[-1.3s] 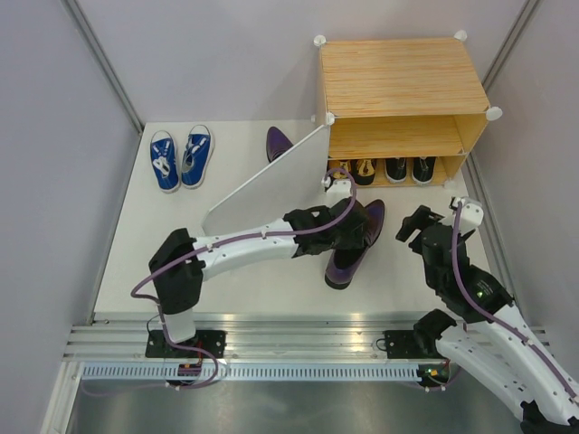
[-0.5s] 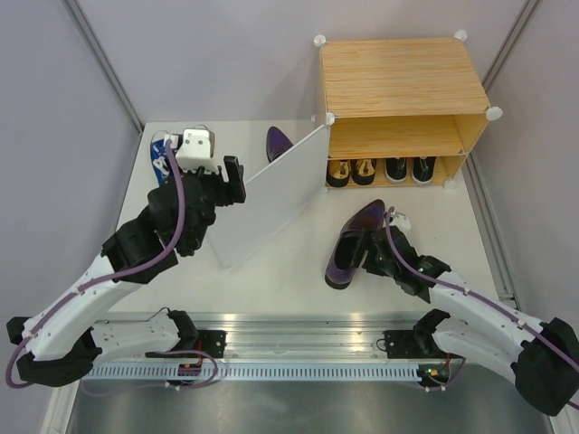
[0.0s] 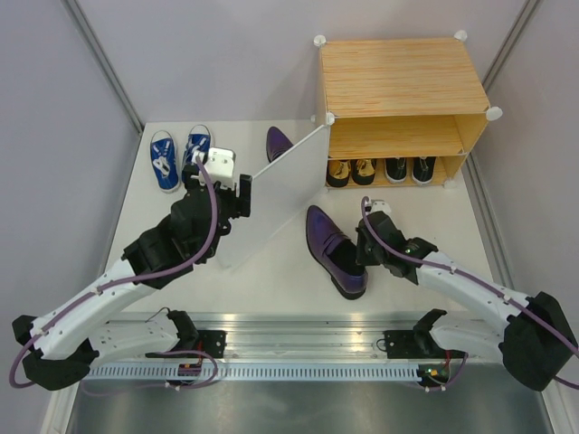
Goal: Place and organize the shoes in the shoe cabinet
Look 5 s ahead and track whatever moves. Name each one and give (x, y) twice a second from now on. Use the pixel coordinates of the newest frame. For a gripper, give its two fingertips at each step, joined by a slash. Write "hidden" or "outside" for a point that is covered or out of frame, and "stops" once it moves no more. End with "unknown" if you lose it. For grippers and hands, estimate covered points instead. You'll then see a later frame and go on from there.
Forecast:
purple loafer: (336, 252) (335, 252) (334, 251) (333, 250) (334, 250) (350, 237) (363, 200) (364, 158) (357, 135) (349, 124) (347, 128)
robot's right gripper: (355, 254)/(356, 254) (347, 248)/(368, 246) (351, 268)/(368, 267) (350, 268)/(360, 267) (355, 264)/(355, 264) (370, 260)/(370, 260) (392, 221)/(392, 221) (385, 168)/(385, 168) (374, 146)/(374, 146) (367, 136)/(367, 136) (353, 131)/(371, 138)

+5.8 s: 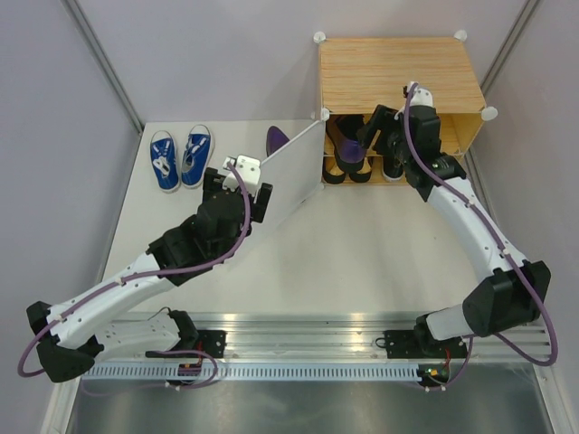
purple loafer: (346, 128) (346, 127) (345, 125) (343, 122) (341, 119) stops
robot's left gripper: (224, 180)/(258, 189) (220, 179)/(251, 187) (225, 179)/(239, 182) (226, 178)/(238, 181) (227, 178)/(239, 181) (228, 178)/(240, 181) (229, 178)/(241, 181) (230, 178)/(242, 181) (232, 178)/(244, 182) stops
robot's right gripper: (360, 132)/(383, 137) (355, 168)/(379, 169) (349, 165)/(369, 165) (346, 152)/(364, 152) (343, 146)/(359, 147) (336, 144)/(361, 143) (333, 142)/(360, 140) (332, 138)/(357, 136) (332, 138)/(355, 136) (330, 138)/(353, 136) (327, 136)/(353, 136)

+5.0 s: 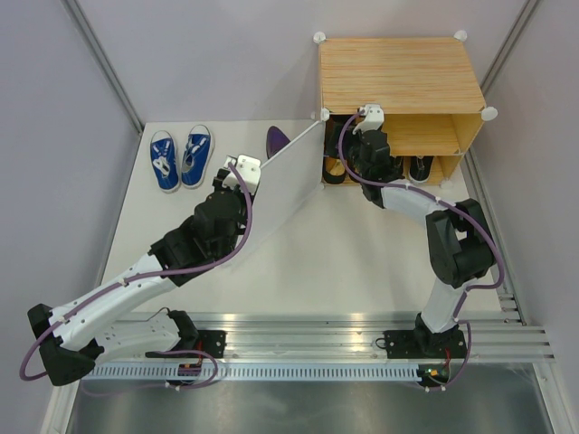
purple loafer: (286, 165) (286, 165) (286, 165) (286, 165) (286, 165) (286, 165) (286, 165) (285, 168) (245, 125) (215, 100) (245, 142)
translucent white cabinet door: (270, 195) (270, 196) (274, 199) (302, 210) (312, 213) (312, 213) (312, 213) (312, 213) (298, 209) (273, 197) (256, 184)
robot's left gripper: (233, 179)/(246, 182) (232, 179)/(250, 184) (242, 183)/(269, 196) (295, 223)/(308, 251) (251, 193)/(277, 223) (246, 175)/(274, 167) (264, 183)/(283, 173) (279, 176)/(279, 176) (251, 158)/(251, 158) (171, 123)/(171, 123) (211, 152)/(211, 152)
robot's right gripper: (326, 136)/(353, 136) (332, 149)/(359, 148) (346, 178)/(374, 177) (351, 188)/(379, 188) (350, 190)/(378, 189) (353, 194)/(381, 194) (352, 198)/(379, 199) (345, 202)/(371, 202) (314, 217)/(335, 210) (271, 218)/(290, 209) (278, 205)/(299, 197)

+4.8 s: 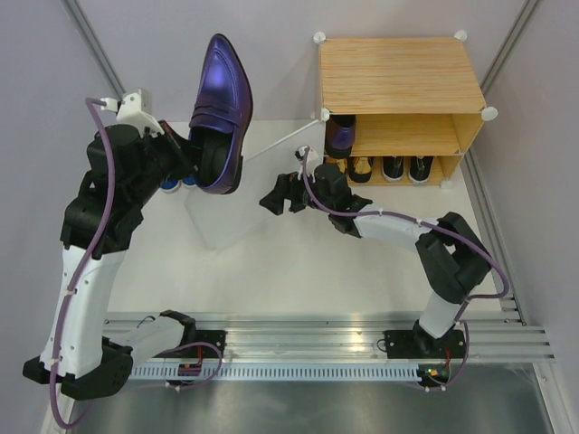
purple loafer: (220, 118) (298, 192) (328, 241) (337, 255) (344, 255) (344, 255) (344, 255) (342, 255) (343, 252) stops
robot's left gripper: (200, 146)/(200, 146) (272, 186)/(272, 186) (305, 259)/(305, 259) (324, 259)/(338, 256) (335, 229)/(359, 230) (230, 168)/(265, 172) (186, 190)/(220, 190) (191, 188)/(225, 189) (195, 188)/(229, 190) (199, 188)/(233, 191) (203, 189)/(238, 193)
robot's right gripper: (262, 202)/(281, 195) (350, 187)/(380, 187) (396, 217)/(425, 228) (380, 231)/(409, 239) (363, 250)/(390, 254) (343, 264)/(367, 267) (331, 275)/(358, 275) (327, 278)/(356, 282) (327, 273)/(354, 277) (331, 269)/(356, 269) (333, 278)/(363, 275)

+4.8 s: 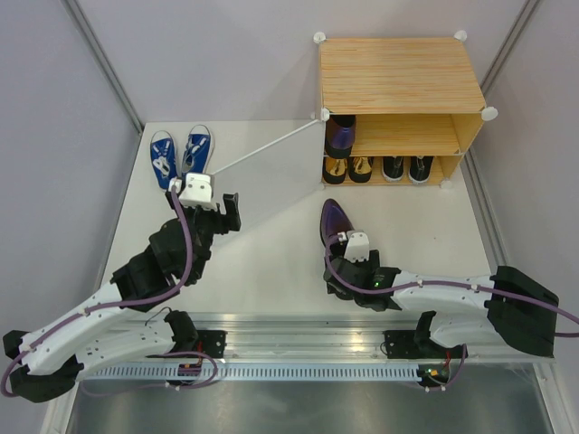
purple loafer: (340, 249) (340, 249) (341, 248) (342, 246) (344, 248) (343, 248) (358, 231) (379, 202) (393, 171) (389, 140) (381, 126)
robot's right gripper: (333, 278)/(362, 274) (333, 276)/(362, 276) (331, 274)/(361, 276) (332, 270)/(357, 273) (342, 272)/(366, 272) (340, 271)/(362, 269) (349, 258)/(372, 256) (375, 230)/(403, 233) (384, 193)/(411, 197) (381, 156)/(407, 159) (372, 139)/(396, 142)

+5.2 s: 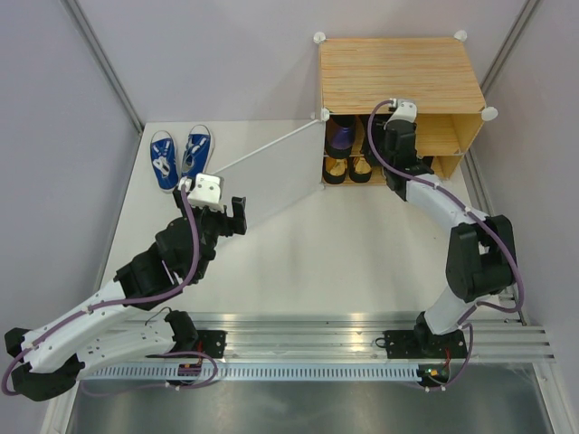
translucent white cabinet door: (255, 183) (255, 183) (255, 183) (255, 183) (255, 183) (255, 183) (255, 183) (255, 183) (255, 183) (255, 183) (294, 198)
robot's left gripper: (209, 191)/(244, 197) (208, 191)/(243, 197) (209, 191)/(244, 198) (210, 191)/(246, 198) (211, 191)/(246, 198) (211, 191)/(247, 198) (211, 191)/(247, 198) (211, 191)/(247, 198) (196, 151)/(240, 156) (140, 130)/(175, 122) (219, 204)/(250, 209)
robot's right gripper: (369, 137)/(393, 140) (365, 134)/(389, 137) (363, 131)/(391, 135) (365, 133)/(394, 137) (370, 133)/(389, 136) (368, 128)/(386, 132) (364, 127)/(385, 131) (364, 129)/(390, 135) (368, 172)/(391, 176) (358, 216)/(377, 217) (356, 220)/(375, 221)

